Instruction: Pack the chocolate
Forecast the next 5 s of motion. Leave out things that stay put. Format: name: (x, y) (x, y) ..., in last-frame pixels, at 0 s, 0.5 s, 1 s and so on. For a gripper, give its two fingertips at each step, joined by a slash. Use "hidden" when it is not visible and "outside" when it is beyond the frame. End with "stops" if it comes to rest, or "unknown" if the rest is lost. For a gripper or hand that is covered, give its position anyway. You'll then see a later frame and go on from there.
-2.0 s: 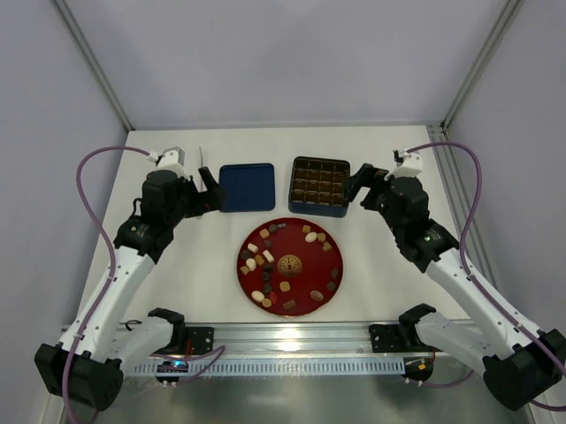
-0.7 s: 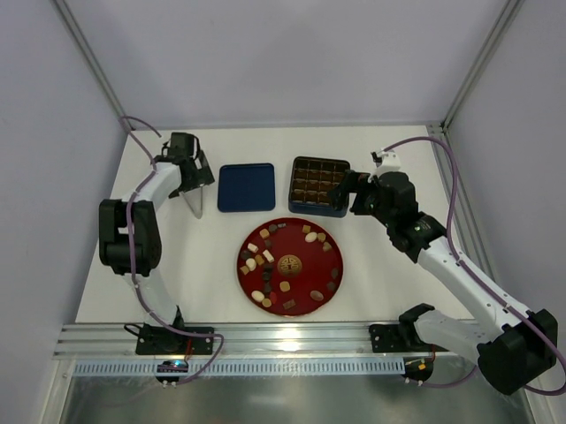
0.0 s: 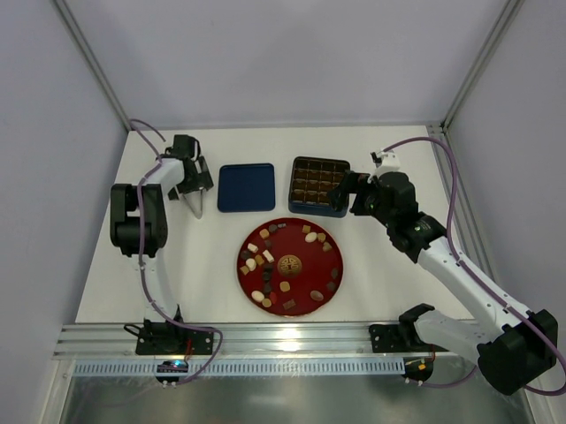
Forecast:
metal tongs: (193, 184) (193, 184) (192, 185) (192, 181) (192, 178) (197, 183) (221, 218) (243, 244) (246, 247) stops
robot's left gripper: (179, 198)/(205, 190) (184, 198)/(205, 191) (188, 197)/(201, 192) (182, 182)/(195, 177) (182, 182)/(194, 177) (190, 188)/(202, 184) (215, 226)/(225, 226) (235, 250)/(244, 253) (237, 253)/(247, 256) (241, 254)/(252, 257) (242, 256)/(253, 259)

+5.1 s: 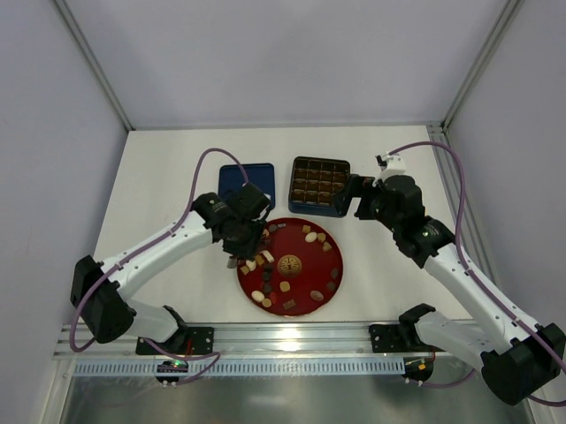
metal tongs: (249, 248) (250, 248) (257, 235) (282, 189) (288, 174) (290, 170) (290, 172) (291, 170) (285, 179) (265, 213) (251, 241)
small brown chocolate: (268, 243) (267, 242) (277, 224) (297, 175) hidden hidden hidden hidden (302, 169) stops
robot's left gripper: (243, 256)/(253, 259) (245, 255)/(252, 257) (252, 239)/(259, 241) (279, 191)/(286, 193) (284, 176)/(290, 177) (286, 175)/(292, 177) (285, 175)/(294, 178) (285, 174)/(294, 177) (280, 173)/(289, 175) (258, 211)/(268, 214) (240, 252)/(250, 256)

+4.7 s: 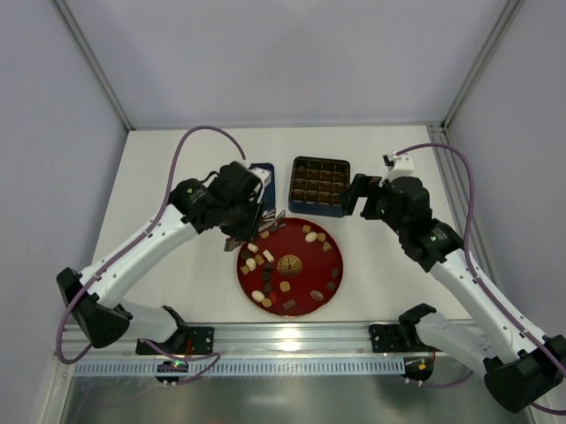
metal tongs: (255, 231) (248, 252) (246, 262) (248, 262) (249, 263) (249, 265) (257, 260) (266, 248) (275, 232) (294, 196) (302, 178)
white rectangular chocolate: (268, 255) (268, 255) (268, 255) (268, 255) (268, 255) (269, 255) (275, 249) (286, 238) (298, 223) (310, 185) hidden
robot's left gripper: (246, 234)/(256, 238) (236, 259)/(248, 264) (236, 261)/(248, 267) (239, 262)/(250, 268) (240, 262)/(252, 268) (242, 264)/(252, 269) (250, 260)/(258, 264) (259, 250)/(267, 253) (271, 233)/(280, 236) (295, 193)/(303, 196) (295, 181)/(304, 183)

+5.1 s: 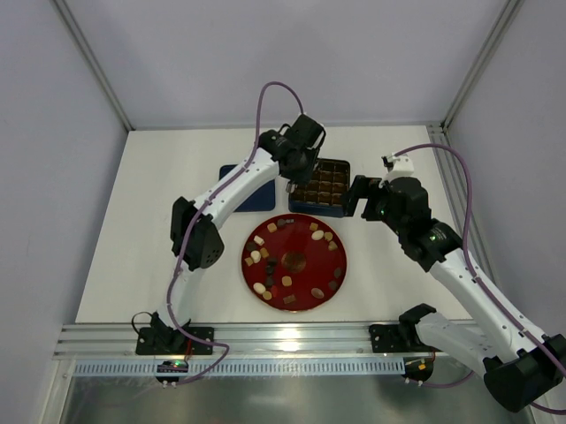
metal tongs: (302, 177) (302, 175) (303, 175) (305, 172) (295, 174) (267, 222) (249, 259) (251, 265) stops
robot's left gripper: (297, 179)/(306, 182) (297, 176)/(306, 178) (296, 177)/(308, 180) (297, 174)/(309, 177) (285, 174)/(298, 177) (252, 228)/(266, 232) (238, 260)/(252, 266) (240, 265)/(252, 271) (242, 267)/(253, 272) (243, 268)/(254, 274) (246, 271)/(255, 275)

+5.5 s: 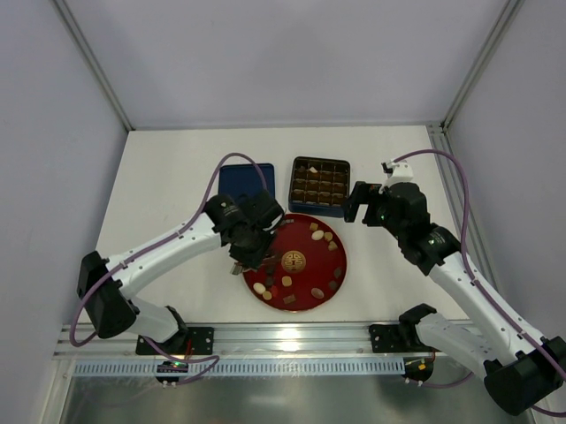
metal tongs: (254, 264) (272, 235) (292, 203) (304, 187) (313, 178) (317, 174) (317, 175) (317, 174) (290, 189) (265, 233) (263, 265)
dark square chocolate: (272, 261) (290, 230) (311, 196) (320, 179) (328, 168) (330, 165) (326, 170) stops
robot's left gripper: (249, 265)/(257, 269) (259, 250)/(266, 254) (287, 204)/(295, 207) (306, 181)/(313, 183) (310, 175)/(318, 178) (310, 178)/(318, 181) (308, 177)/(319, 181) (306, 176)/(318, 180) (281, 191)/(293, 195) (254, 237)/(265, 243) (252, 263)/(263, 271)

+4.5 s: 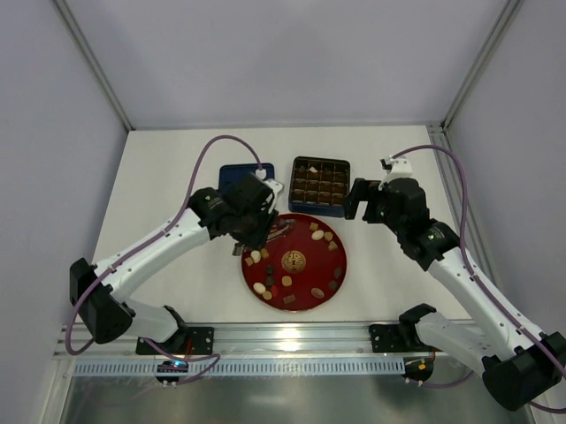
metal tongs: (263, 238) (262, 266) (256, 282) (257, 284) (259, 284) (260, 284) (261, 280) (266, 268) (282, 236) (298, 211) (311, 196)
caramel square chocolate: (287, 281) (287, 281) (287, 281) (287, 281) (287, 281) (287, 280) (287, 275) (291, 259) (306, 224) (318, 197) (329, 182)
robot's left gripper: (253, 240)/(264, 245) (252, 264)/(263, 273) (245, 279)/(255, 289) (246, 281)/(256, 291) (248, 280)/(258, 290) (250, 282)/(259, 290) (252, 283)/(259, 289) (255, 271)/(262, 277) (273, 241)/(280, 247) (296, 198)/(303, 202) (310, 185)/(317, 188)

